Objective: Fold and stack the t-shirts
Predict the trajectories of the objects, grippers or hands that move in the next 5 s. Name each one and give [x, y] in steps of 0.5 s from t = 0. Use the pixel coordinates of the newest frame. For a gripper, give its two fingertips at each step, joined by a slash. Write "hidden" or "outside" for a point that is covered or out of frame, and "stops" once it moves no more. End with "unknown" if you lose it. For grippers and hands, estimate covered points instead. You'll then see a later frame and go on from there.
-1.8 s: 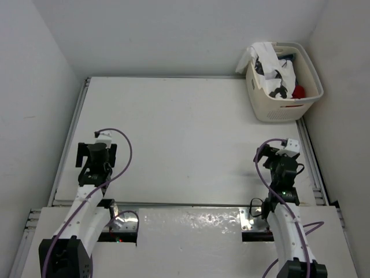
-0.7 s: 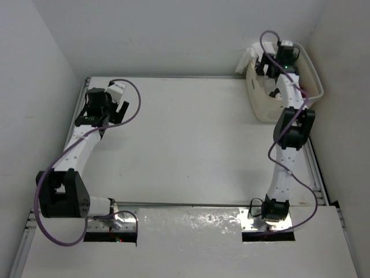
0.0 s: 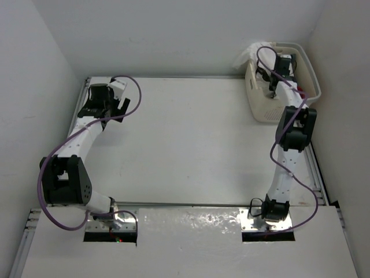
white t-shirt with robot print: [268, 69] [269, 67] [235, 59] [215, 98] [194, 138] [202, 142] [202, 142] [202, 142] [203, 112] [166, 133] [158, 139]
robot's left gripper: [100, 104]/[120, 113] [101, 102]/[122, 110] [96, 94]/[119, 98] [82, 71]/[108, 73] [145, 104]/[158, 119] [192, 141]/[193, 162] [222, 176]/[214, 194] [217, 176]/[216, 177] [208, 65]/[209, 66] [121, 38]/[123, 39] [96, 81]/[115, 88]
robot's right gripper: [278, 88]/[279, 88] [304, 40]/[305, 40] [227, 21]/[228, 21] [194, 76]/[194, 76] [205, 116]/[222, 118] [237, 133]/[240, 133] [246, 134]/[257, 137] [246, 140]/[257, 143] [255, 129]/[267, 131] [246, 110]/[257, 111] [214, 125]/[227, 123]

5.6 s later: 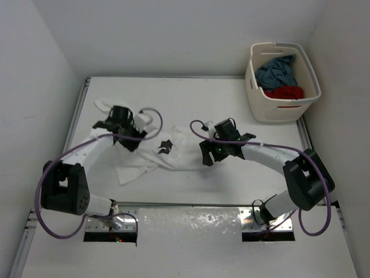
white t-shirt with robot print: [148, 145] [148, 145] [148, 145] [149, 143] [165, 100] [179, 89] [178, 130] [178, 144] [179, 138] stops
robot's left gripper: [128, 139]/[136, 146] [121, 143]/[129, 153] [126, 148]/[132, 157] [125, 153]/[126, 154] [102, 52]/[103, 53] [75, 49]/[76, 50] [101, 160]/[101, 161] [99, 149]/[99, 150] [108, 137]/[109, 137] stops
robot's right gripper: [204, 162]/[215, 156] [197, 163]/[207, 157] [195, 164]/[204, 158] [197, 161]/[198, 161] [227, 45]/[228, 45] [243, 65]/[244, 65] [230, 182]/[231, 183] [227, 161]/[227, 161] [217, 133]/[225, 138] [227, 131]/[235, 131] [231, 142]/[236, 143]

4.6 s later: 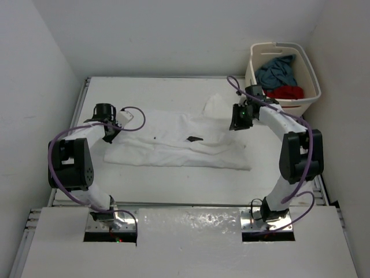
white t-shirt with robot print: [179, 138] [179, 138] [179, 138] [179, 138] [175, 114] [179, 65] [177, 108] [173, 125] [171, 118] [170, 125] [170, 135]
robot's left gripper: [109, 138]/[110, 138] [109, 138]/[110, 138] [109, 138]/[110, 139] [109, 139]/[110, 139] [105, 79]/[106, 80] [91, 28]/[92, 29] [103, 127]/[104, 128] [98, 155]/[99, 156] [95, 122]/[96, 122] [87, 140]/[87, 141] [89, 161]/[90, 163]
robot's right gripper: [231, 129]/[234, 129] [230, 142]/[235, 143] [228, 143]/[233, 144] [230, 144]/[230, 144] [218, 73]/[219, 73] [253, 36]/[253, 36] [233, 141]/[233, 141] [234, 170]/[234, 170] [228, 124]/[228, 125] [233, 153]/[234, 153] [227, 185]/[238, 189]

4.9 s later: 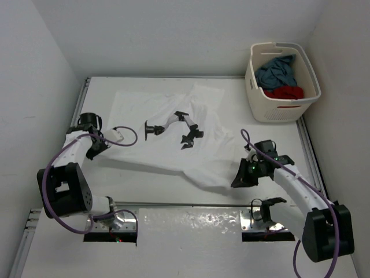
white t-shirt with robot print: [171, 134] [170, 137] [169, 139] [171, 142] [171, 142] [171, 142] [172, 138] [175, 131] stops
robot's left gripper: [90, 156]/[91, 157] [76, 134]/[87, 151] [103, 124]/[116, 130] [101, 124]/[115, 128] [97, 85]/[113, 88] [104, 95]/[120, 96] [104, 94]/[119, 95] [102, 93]/[117, 94] [97, 91]/[114, 91] [78, 83]/[94, 93] [100, 154]/[106, 167]
robot's right gripper: [231, 185]/[233, 185] [227, 153]/[238, 154] [230, 143]/[231, 143] [244, 153]/[254, 157] [222, 88]/[230, 89] [223, 104]/[233, 104] [223, 96]/[223, 96] [227, 73]/[227, 73] [219, 76]/[235, 79] [230, 84]/[252, 81] [208, 184]/[219, 170]

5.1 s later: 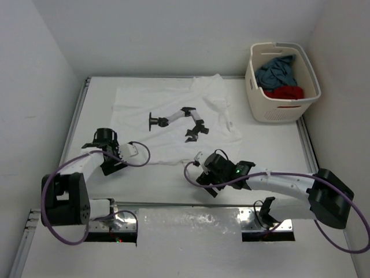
white t-shirt with robot print: [175, 129] [175, 129] [175, 129] [175, 125] [175, 116] stops
robot's left gripper: [103, 156]/[109, 170] [101, 152]/[107, 165] [110, 159]/[110, 160] [109, 150]/[109, 150] [109, 132]/[110, 133] [110, 127]/[110, 127] [110, 127]/[110, 128] [96, 109]/[111, 115] [93, 128]/[109, 129] [106, 133]/[118, 132] [110, 133]/[111, 133]
robot's right gripper: [208, 189]/[219, 175] [210, 193]/[216, 184] [214, 188]/[214, 188] [227, 157]/[228, 157] [220, 111]/[220, 111] [220, 105]/[220, 105] [225, 103]/[226, 102] [216, 101]/[231, 94] [233, 125]/[251, 124] [228, 137]/[240, 141] [238, 141]/[239, 141]

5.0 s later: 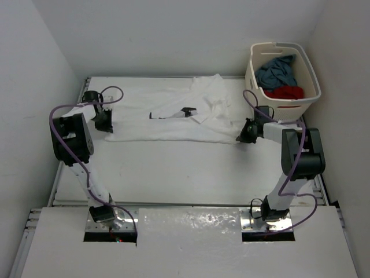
white t-shirt with robot print: [175, 112] [173, 142] [172, 150] stops
robot's left gripper: [111, 132]/[112, 132] [98, 164]/[99, 165] [80, 121]/[93, 125] [194, 139]/[195, 151] [203, 158]/[201, 168] [201, 159]/[201, 160] [191, 139]/[191, 140] [183, 137]/[193, 151] [132, 90]/[149, 94] [99, 121]/[116, 118] [108, 122]/[121, 120]
robot's right gripper: [238, 139]/[238, 140] [244, 176]/[245, 177] [252, 155]/[260, 157] [225, 137]/[226, 137] [222, 142]/[223, 142] [224, 144]/[224, 145] [226, 147]/[227, 147] [229, 141]/[230, 141] [216, 91]/[227, 92] [204, 99]/[213, 101] [205, 98]/[212, 100]

